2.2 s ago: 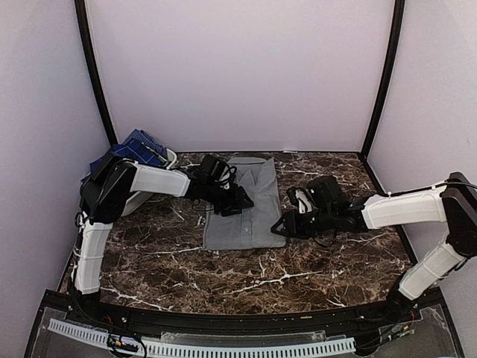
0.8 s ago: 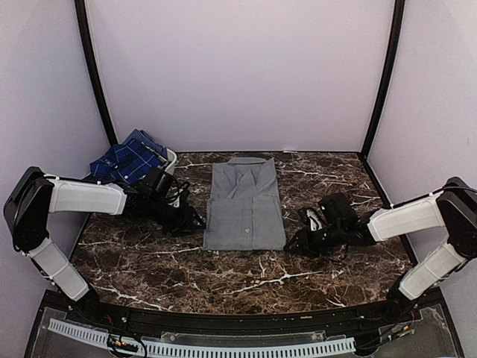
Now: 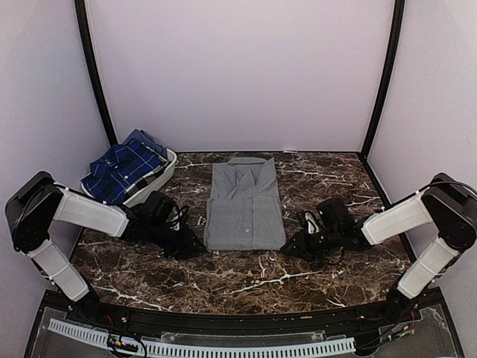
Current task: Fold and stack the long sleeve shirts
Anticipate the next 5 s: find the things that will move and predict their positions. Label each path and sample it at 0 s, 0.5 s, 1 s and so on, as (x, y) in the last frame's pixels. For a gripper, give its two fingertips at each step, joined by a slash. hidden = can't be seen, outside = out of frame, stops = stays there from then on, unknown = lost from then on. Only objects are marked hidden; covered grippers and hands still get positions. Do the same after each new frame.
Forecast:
gray button-up shirt: (244, 206) (244, 206) (244, 206) (248, 217) (250, 221) (252, 210) (252, 209) (249, 234) (248, 251) stops
robot's left gripper: (199, 254)/(206, 250) (204, 253)/(209, 249) (207, 251)/(207, 251) (208, 249)/(208, 249) (209, 260)/(209, 260) (210, 198)/(210, 198) (225, 186)/(226, 186) (214, 219)/(214, 219) (210, 219)/(211, 219) (205, 212)/(216, 204) (210, 220)/(217, 216)
robot's right gripper: (281, 251)/(287, 253) (278, 248)/(283, 250) (280, 248)/(280, 248) (286, 250)/(286, 250) (293, 258)/(293, 259) (285, 189)/(285, 189) (275, 182)/(275, 182) (283, 225)/(284, 225) (287, 224)/(287, 224) (288, 213)/(295, 217) (272, 223)/(277, 224)

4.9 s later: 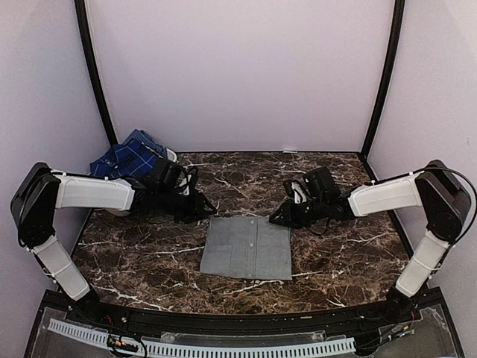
gray button-up shirt: (247, 248) (248, 247) (248, 247) (248, 247) (248, 247) (248, 247) (248, 246) (228, 231) (197, 210) (193, 206) (187, 203)
robot's left gripper: (208, 216)/(216, 212) (212, 240)/(220, 237) (205, 243)/(214, 240) (199, 244)/(210, 241) (202, 247)/(212, 244) (207, 248)/(216, 246) (216, 244)/(217, 244) (190, 216)/(191, 216) (172, 192)/(172, 191) (166, 187)/(167, 187) (164, 184)/(165, 184)
robot's right gripper: (271, 220)/(276, 222) (275, 226)/(280, 228) (276, 227)/(282, 229) (282, 250)/(288, 251) (286, 251)/(292, 252) (287, 250)/(293, 251) (287, 247)/(293, 248) (282, 240)/(288, 240) (264, 233)/(270, 234) (239, 225)/(243, 226) (226, 219)/(229, 220)

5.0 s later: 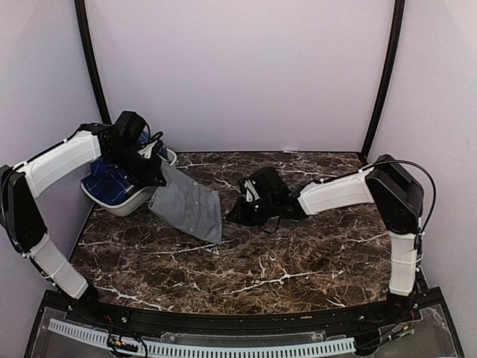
gray button-up shirt: (188, 203) (179, 199) (178, 200) (210, 222) (210, 222) (210, 222) (210, 222) (215, 221) (223, 225) stops
robot's left gripper: (164, 184)/(165, 184) (164, 183)/(165, 183) (184, 170)/(185, 170) (250, 208)/(262, 204) (208, 190)/(222, 185) (163, 207)/(176, 203) (175, 214)/(185, 211) (190, 209)/(190, 209) (174, 224)/(188, 219) (186, 211)/(194, 209) (189, 203)/(200, 200)
robot's right gripper: (226, 219)/(229, 220) (209, 219)/(211, 220) (181, 229)/(186, 231) (264, 199)/(273, 203) (262, 222)/(274, 224) (246, 228)/(257, 229) (242, 227)/(251, 228) (245, 218)/(246, 218) (265, 218)/(272, 218) (261, 212)/(270, 212) (244, 200)/(253, 199)

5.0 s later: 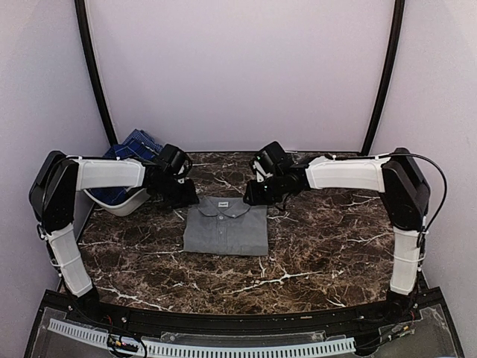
robot's left gripper: (189, 205)/(199, 202) (200, 196)/(211, 195) (207, 200)/(211, 200) (213, 195)/(213, 195) (205, 195)/(216, 195) (203, 205)/(217, 205) (211, 201)/(211, 201) (213, 196)/(213, 196) (215, 191)/(221, 191) (206, 191)/(218, 190) (208, 216)/(215, 215)
robot's right gripper: (245, 200)/(254, 200) (238, 198)/(250, 197) (238, 202)/(247, 201) (243, 200)/(243, 200) (236, 199)/(247, 198) (236, 206)/(248, 204) (242, 205)/(243, 205) (245, 194)/(246, 194) (246, 196)/(255, 195) (242, 197)/(250, 197) (234, 217)/(240, 217)

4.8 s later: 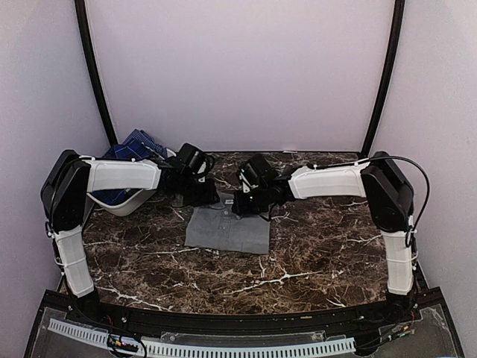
gray button-up shirt: (230, 224) (229, 224) (228, 225) (228, 225) (227, 225) (250, 211) (291, 188) (320, 174) (328, 173) stops
robot's left gripper: (212, 202)/(219, 200) (203, 219)/(210, 217) (192, 232)/(199, 230) (187, 229)/(196, 226) (184, 215)/(194, 212) (183, 213)/(194, 210) (185, 208)/(196, 206) (194, 203)/(205, 201) (196, 200)/(206, 198) (197, 195)/(207, 193) (199, 187)/(217, 183)
robot's right gripper: (233, 210)/(240, 210) (236, 217)/(242, 218) (241, 213)/(248, 213) (266, 221)/(277, 222) (259, 222)/(266, 222) (276, 199)/(277, 199) (322, 171)/(322, 171) (350, 158)/(350, 158) (345, 158)/(362, 155) (337, 142)/(362, 141) (302, 166)/(329, 168)

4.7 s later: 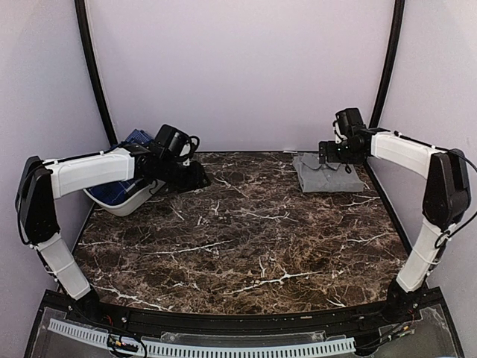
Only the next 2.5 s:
robot's left gripper: (199, 187)/(211, 184) (198, 191)/(221, 187) (198, 186)/(223, 183) (198, 179)/(224, 176) (198, 175)/(225, 172) (199, 171)/(226, 170)
robot's right gripper: (320, 156)/(346, 156) (283, 176)/(311, 176) (277, 177)/(305, 179) (284, 169)/(312, 172) (281, 166)/(311, 169) (281, 165)/(310, 168)

